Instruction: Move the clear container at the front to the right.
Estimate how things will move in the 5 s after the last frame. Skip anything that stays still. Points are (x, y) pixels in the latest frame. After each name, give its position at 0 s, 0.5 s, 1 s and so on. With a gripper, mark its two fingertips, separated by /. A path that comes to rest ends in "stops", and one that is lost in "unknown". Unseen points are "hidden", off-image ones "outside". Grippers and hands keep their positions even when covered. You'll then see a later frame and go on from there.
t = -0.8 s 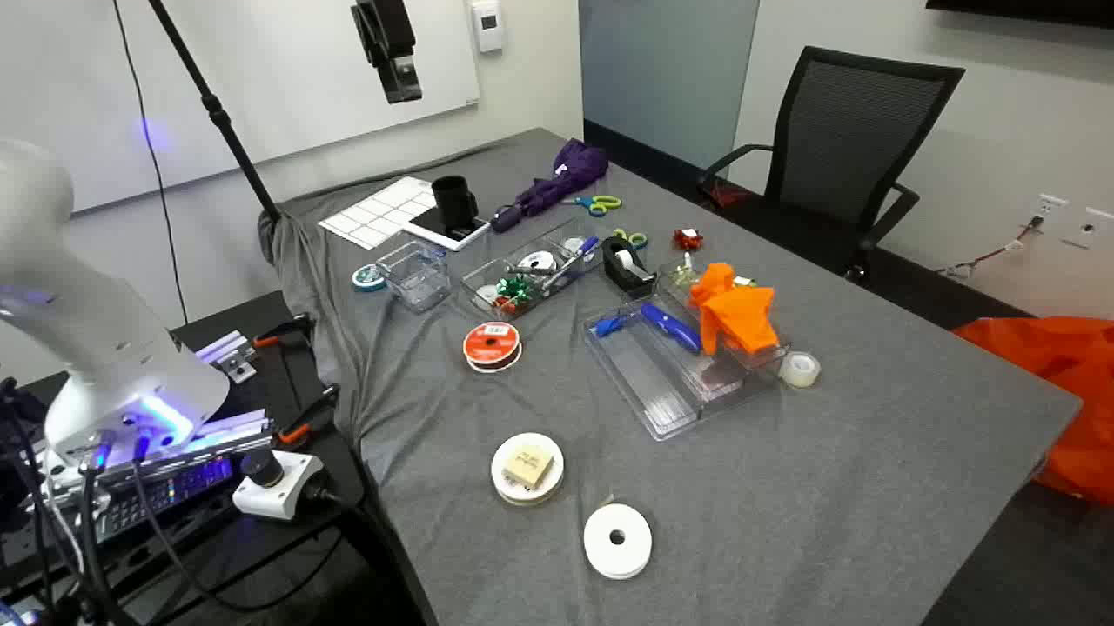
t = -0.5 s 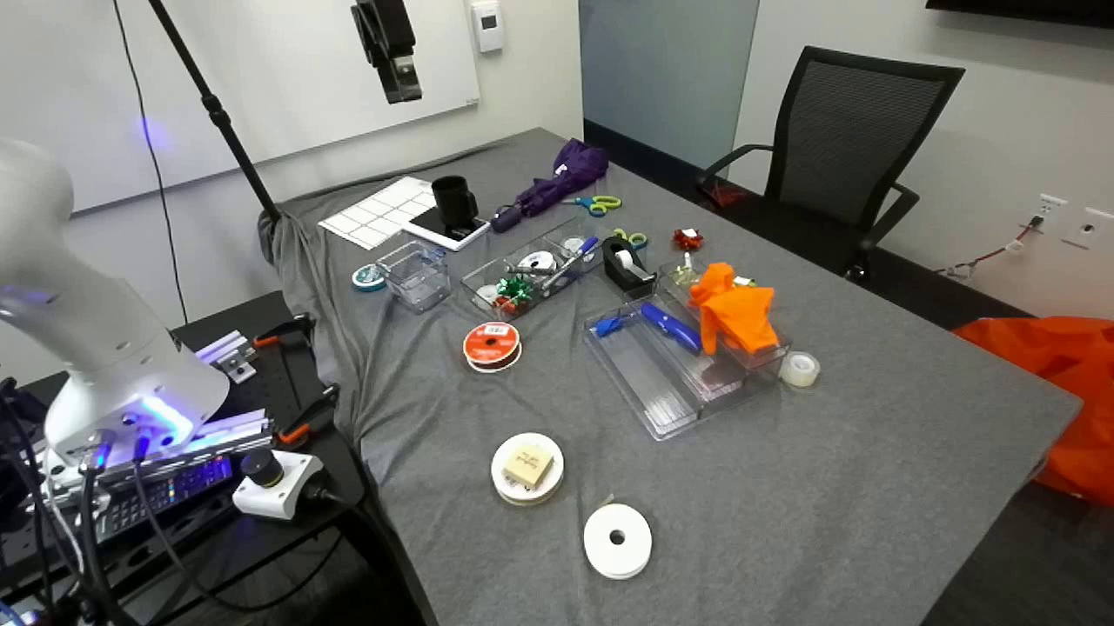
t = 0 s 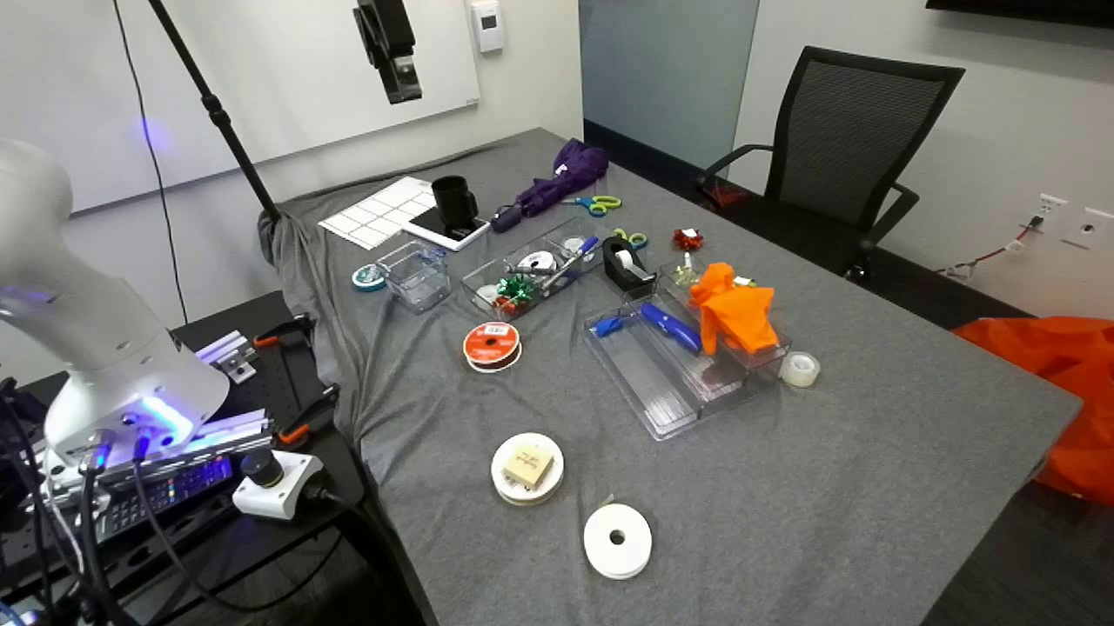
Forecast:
small clear plastic container: (414, 277) (414, 277) (414, 277) (414, 277) (414, 277) (414, 277) (414, 277) (413, 277) (406, 276) (389, 274) (386, 272)
gripper: (416, 93)/(400, 99) (434, 130)/(416, 136) (456, 190)/(429, 189) (456, 220)/(427, 215) (451, 225)/(422, 219) (452, 249)/(421, 240) (445, 272)/(411, 260) (436, 284)/(415, 276) (432, 287)/(428, 286) (421, 285)/(419, 284) (423, 269)/(420, 268)

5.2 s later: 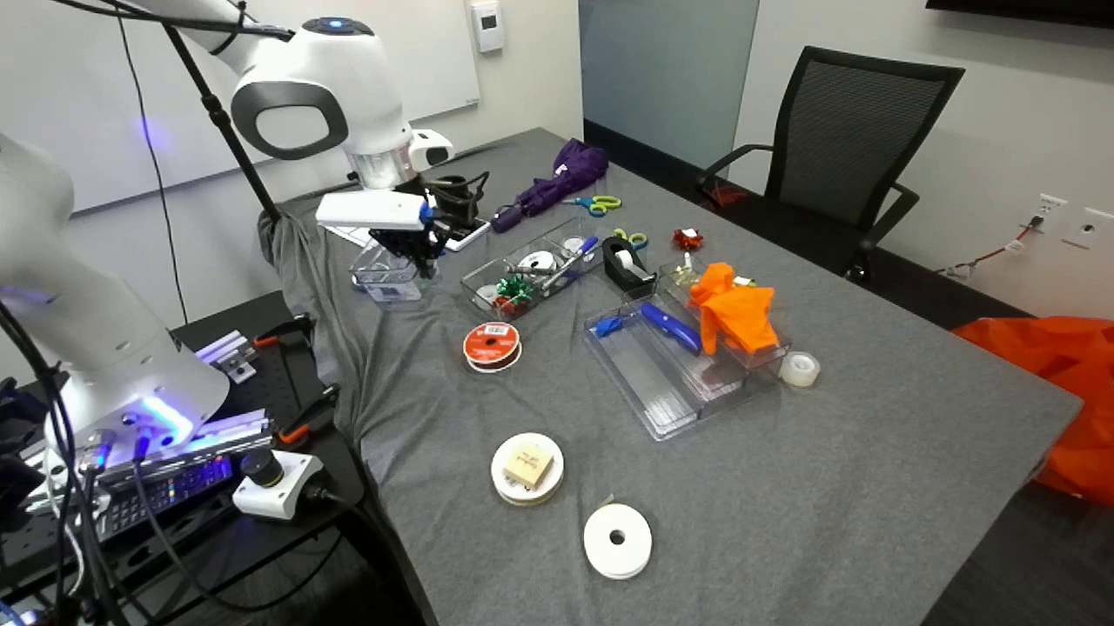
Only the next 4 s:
small clear plastic container: (388, 271) (403, 312) (404, 322) (411, 340) (411, 344) (409, 367) (422, 388) (440, 401) (447, 407)
gripper: (431, 273)/(427, 273) (443, 294)/(439, 295) (446, 297)/(442, 299) (446, 319)/(442, 321) (446, 322)/(442, 324) (439, 343)/(435, 346) (456, 367)/(452, 369) (477, 378)/(466, 384) (496, 370)/(458, 392)

